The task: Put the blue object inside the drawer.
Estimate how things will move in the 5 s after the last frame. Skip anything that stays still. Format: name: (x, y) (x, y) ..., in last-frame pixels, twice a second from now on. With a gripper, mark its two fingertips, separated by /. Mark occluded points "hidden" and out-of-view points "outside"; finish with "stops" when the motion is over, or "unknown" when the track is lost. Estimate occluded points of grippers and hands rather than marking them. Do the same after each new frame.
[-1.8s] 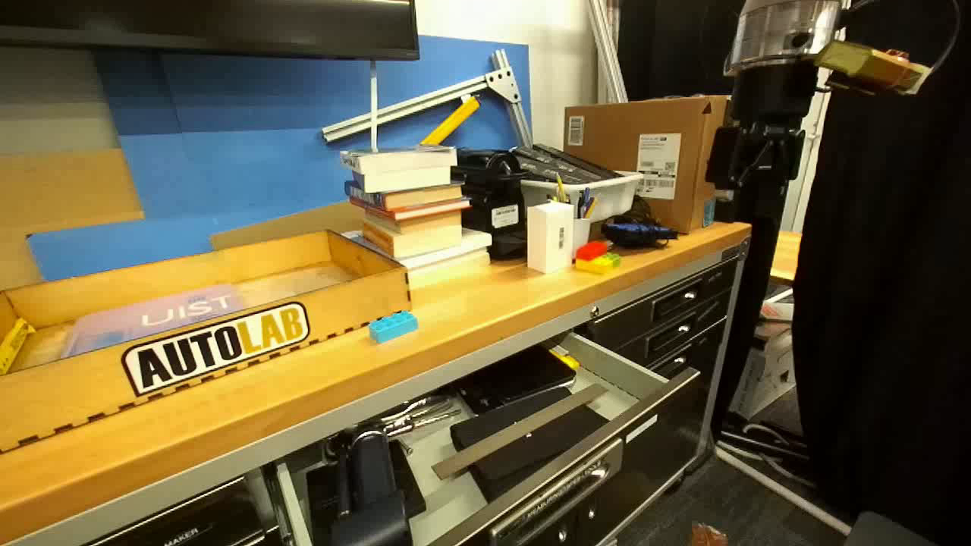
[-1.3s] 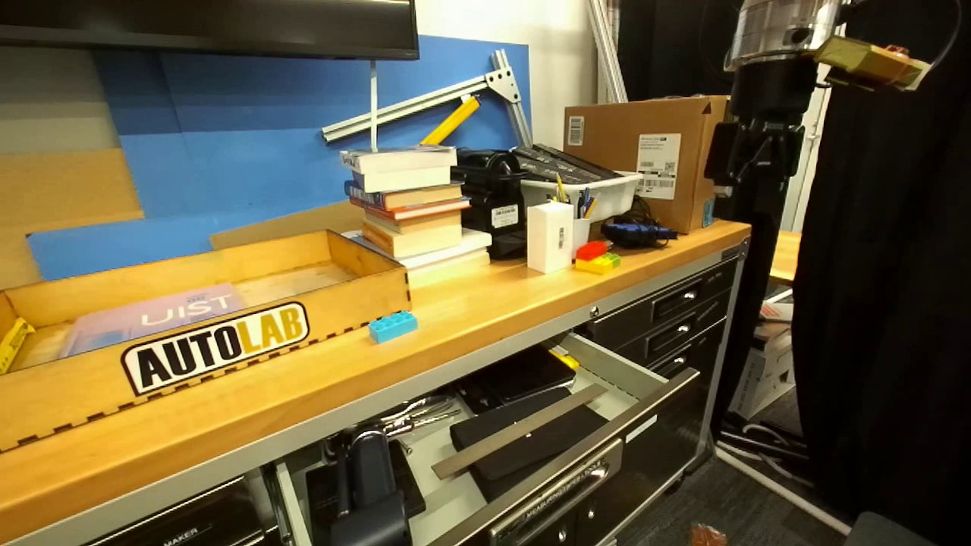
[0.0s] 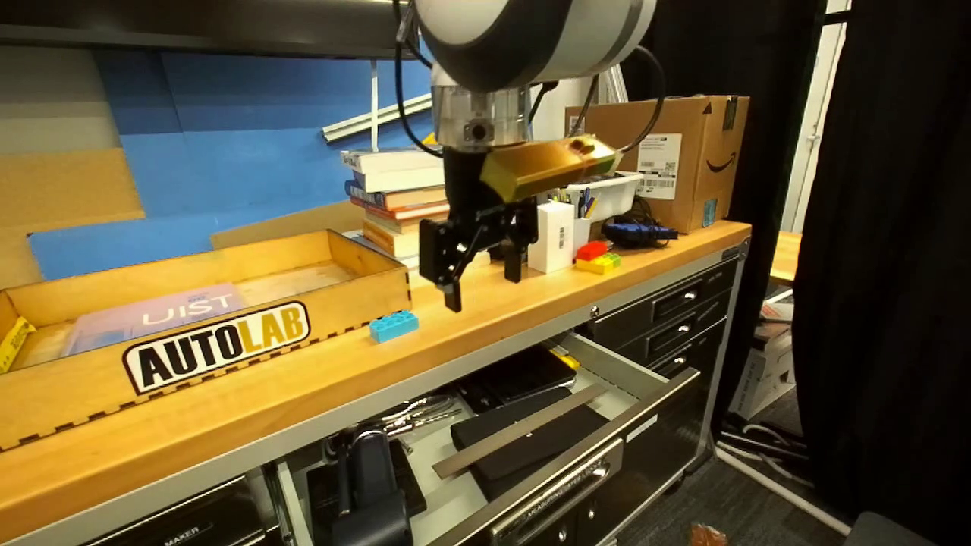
gripper: (511, 280)/(457, 308) (435, 319)/(372, 348) (428, 318)/(366, 346) (423, 283)/(362, 301) (423, 293)/(362, 312) (424, 299)/(363, 319) stops

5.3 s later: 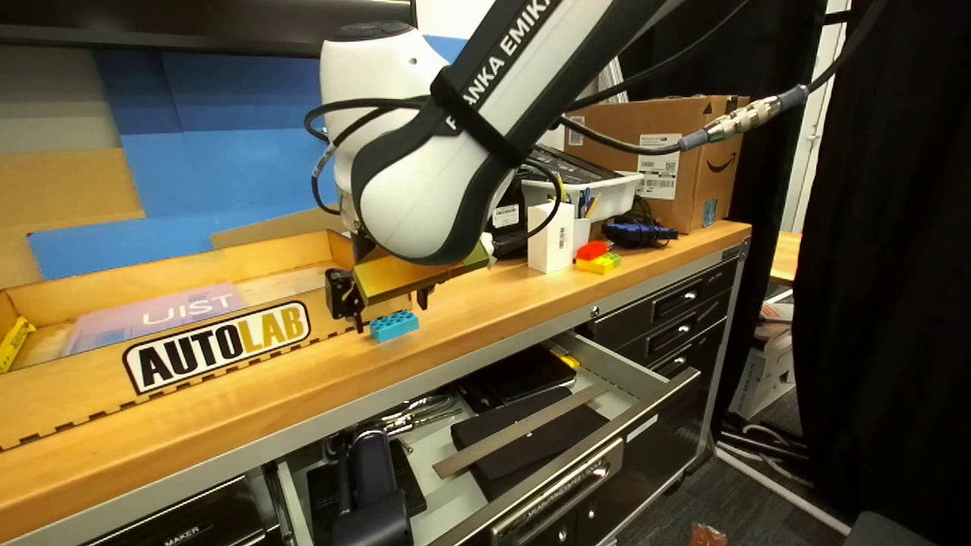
blue toy brick: (393, 326) (393, 326) (393, 326) (394, 326) (403, 327) (421, 334) (471, 363) (502, 391) (508, 425) stops
gripper: (419, 306)/(361, 327) (410, 310)/(355, 335) (409, 306)/(357, 333) (411, 312)/(361, 340) (405, 314)/(367, 335) (437, 319)/(398, 341) (485, 349)/(448, 377) (512, 367)/(476, 397) (525, 381)/(476, 420) (571, 406)/(516, 445) (637, 411)/(583, 458)

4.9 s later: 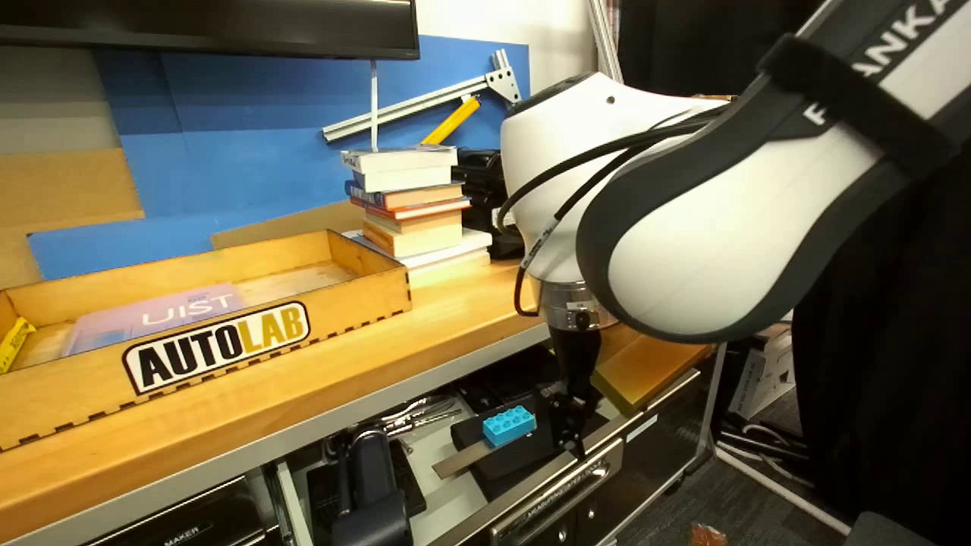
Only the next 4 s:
blue toy brick: (508, 425) (508, 425) (496, 414) (482, 401) (467, 388) hidden hidden hidden hidden
black metal drawer: (489, 452) (489, 452) (476, 445) (461, 436) (446, 426) (427, 414) (417, 408) stops
gripper: (634, 405)/(578, 451) (637, 437)/(585, 488) (612, 463)/(562, 515) (576, 440)/(525, 486) (534, 425)/(482, 463) (492, 409)/(442, 447) (463, 406)/(411, 440) (472, 387)/(420, 421) (462, 377)/(403, 413)

